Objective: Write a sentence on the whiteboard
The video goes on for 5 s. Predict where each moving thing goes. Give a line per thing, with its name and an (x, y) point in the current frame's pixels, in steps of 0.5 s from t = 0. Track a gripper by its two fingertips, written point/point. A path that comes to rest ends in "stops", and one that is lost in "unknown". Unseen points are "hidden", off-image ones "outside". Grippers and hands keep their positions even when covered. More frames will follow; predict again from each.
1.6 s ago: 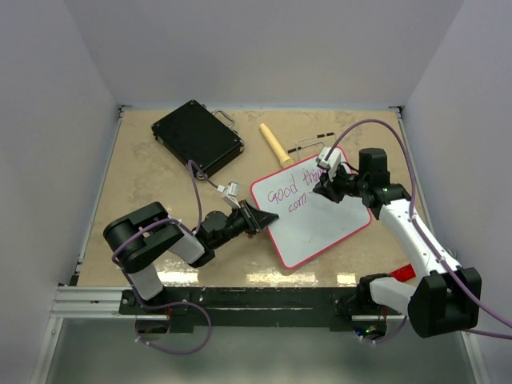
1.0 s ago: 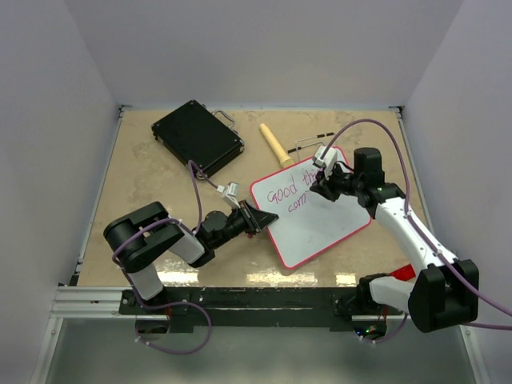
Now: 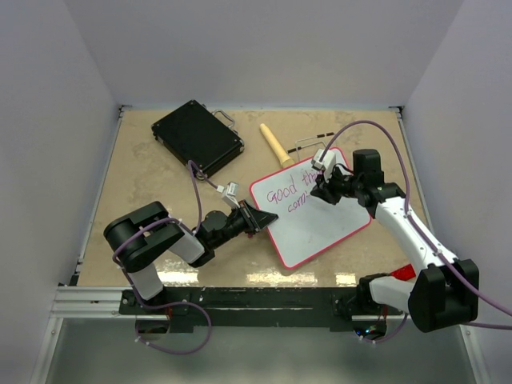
marker pen: (320, 193) (320, 194) (320, 195) (322, 195) (322, 193) (322, 194) (322, 193) (323, 190) (325, 191) (329, 188) (330, 187)
robot's right gripper: (312, 192)/(313, 189) (313, 190)/(314, 188) (312, 195)/(313, 192) (314, 194)/(315, 192) (314, 191)/(316, 189) (315, 193)/(316, 191) (314, 191)/(316, 189) (315, 186)/(316, 184) (317, 194)/(318, 191) (321, 185)/(323, 183) (321, 185)/(323, 183)

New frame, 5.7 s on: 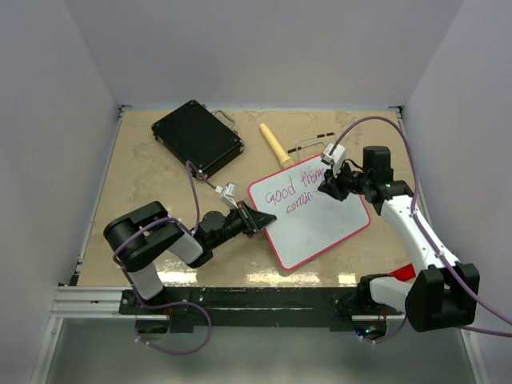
marker pen: (328, 189) (328, 189) (327, 188) (326, 189) (327, 192) (328, 190) (328, 189) (329, 193) (329, 198) (324, 198) (341, 181)
robot's right gripper: (320, 187)/(321, 185) (320, 187)/(322, 185) (319, 186)/(320, 184) (317, 188)/(318, 186) (318, 192)/(319, 189) (320, 188)/(322, 185) (320, 187)/(321, 185) (321, 193)/(322, 191) (321, 198)/(322, 196) (316, 198)/(317, 196) (338, 172)/(340, 169)

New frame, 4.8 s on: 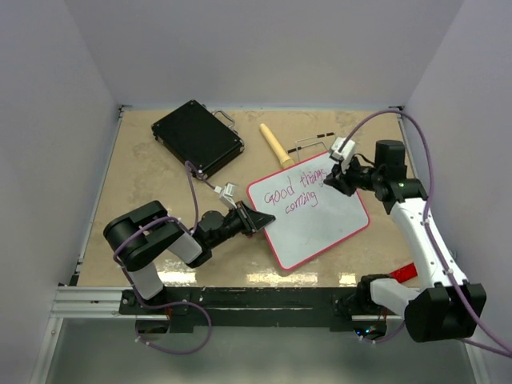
marker pen: (334, 182) (349, 180) (350, 183) (351, 186) (351, 189) (352, 192) (352, 196) (353, 199) (355, 199) (358, 198) (355, 194)
robot's left gripper: (273, 217)/(274, 217) (276, 210)/(276, 211) (273, 204)/(274, 204) (271, 205)/(271, 206) (267, 205)/(268, 206) (267, 205)/(267, 205) (270, 207)/(270, 208) (271, 209)/(271, 209) stops
robot's right gripper: (326, 180)/(327, 178) (342, 177)/(344, 174) (342, 178)/(343, 175) (339, 183)/(340, 180) (344, 188)/(345, 186) (349, 191)/(351, 188) (349, 192)/(350, 189) (346, 199)/(347, 196) (346, 199)/(348, 196) (350, 198)/(351, 195) (332, 187)/(333, 184)

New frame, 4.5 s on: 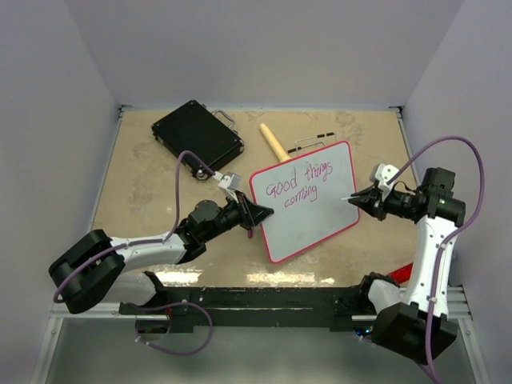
marker pen: (358, 198) (355, 194) (352, 189) (350, 186) (349, 187) (347, 189) (346, 190) (345, 190) (346, 192) (348, 193) (353, 190)
robot's right gripper: (350, 198)/(351, 195) (332, 187)/(333, 184) (337, 181)/(339, 179) (341, 186)/(342, 183) (337, 190)/(339, 187) (337, 189)/(339, 187) (338, 186)/(340, 184) (337, 188)/(338, 185) (338, 191)/(339, 188) (338, 192)/(340, 190) (336, 195)/(337, 192)

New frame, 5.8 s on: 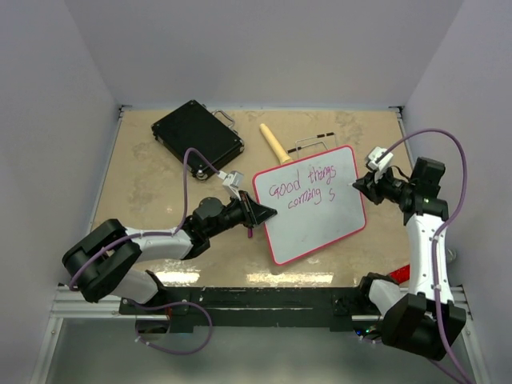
marker pen: (362, 186) (358, 188) (354, 190) (351, 190) (351, 191) (351, 193) (352, 192) (353, 193) (354, 191) (355, 187) (355, 187)
robot's right gripper: (354, 183)/(356, 181) (352, 183)/(353, 181) (344, 189)/(346, 187) (344, 188)/(345, 186) (343, 190)/(345, 188) (343, 193)/(345, 190) (343, 193)/(345, 191) (346, 187)/(347, 184) (345, 195)/(346, 192) (347, 184)/(349, 182) (347, 192)/(348, 189)

